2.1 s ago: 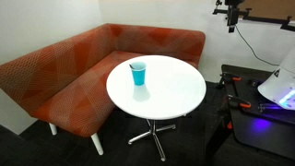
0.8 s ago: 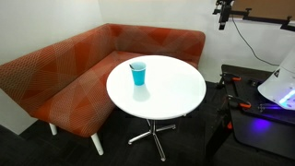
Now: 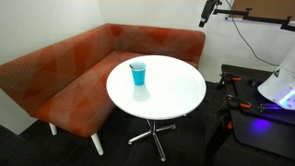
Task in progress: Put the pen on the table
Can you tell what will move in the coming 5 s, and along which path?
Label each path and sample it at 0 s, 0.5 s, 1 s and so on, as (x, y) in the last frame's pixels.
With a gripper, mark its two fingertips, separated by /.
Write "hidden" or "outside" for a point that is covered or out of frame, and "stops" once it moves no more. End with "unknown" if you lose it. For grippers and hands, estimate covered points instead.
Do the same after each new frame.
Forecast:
gripper: (203, 22)/(200, 26) (193, 25)/(186, 26) (182, 31)/(172, 25) (180, 32)/(169, 25) (177, 32)/(165, 24) (171, 35)/(158, 23) (157, 23)/(148, 2) (148, 44)/(141, 24) (146, 48)/(138, 30) (146, 49)/(138, 30) (147, 52)/(138, 35)

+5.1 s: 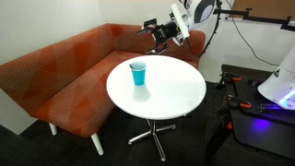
gripper: (147, 53)/(138, 35) (150, 58)/(141, 42) (149, 58)/(141, 45) (146, 61)/(139, 50) (141, 63)/(137, 56) (140, 65)/(136, 58) (140, 65)/(137, 60) (141, 67)/(138, 62) (140, 68)/(138, 64) (139, 68)/(137, 64) (137, 68)/(135, 65)

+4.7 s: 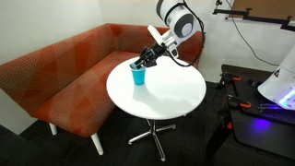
black pen: (136, 72) (136, 72) (136, 72) (136, 72) (135, 72) (134, 72) (134, 71) (135, 71) (137, 66) (141, 61) (143, 54)
gripper: (138, 69)/(137, 65) (136, 68)/(135, 65) (135, 69)/(133, 66) (134, 70)/(133, 67) (133, 70)/(132, 67) (132, 69)/(132, 68) (132, 69)/(132, 68) (132, 67)/(132, 66) (134, 63)/(133, 61) (138, 56)/(137, 54) (139, 47)/(139, 46)

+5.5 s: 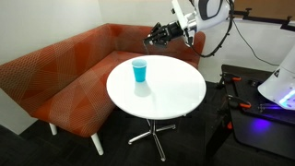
black pen: (146, 47) (153, 51) (159, 60) (163, 66) (164, 74) (164, 78) (164, 78) (164, 79) (158, 85) (156, 85) (156, 85)
gripper: (145, 44)/(145, 42) (152, 48)/(152, 46) (159, 58)/(158, 56) (163, 63)/(162, 62) (164, 73)/(162, 71) (163, 78)/(161, 77) (163, 79)/(161, 78) (162, 78)/(161, 77) (165, 79)/(158, 75) (169, 79)/(156, 72) (171, 79)/(157, 72)

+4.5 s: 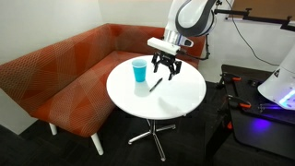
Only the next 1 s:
gripper: (169, 79)/(156, 72) (171, 79)/(157, 72) (176, 70)/(161, 62)

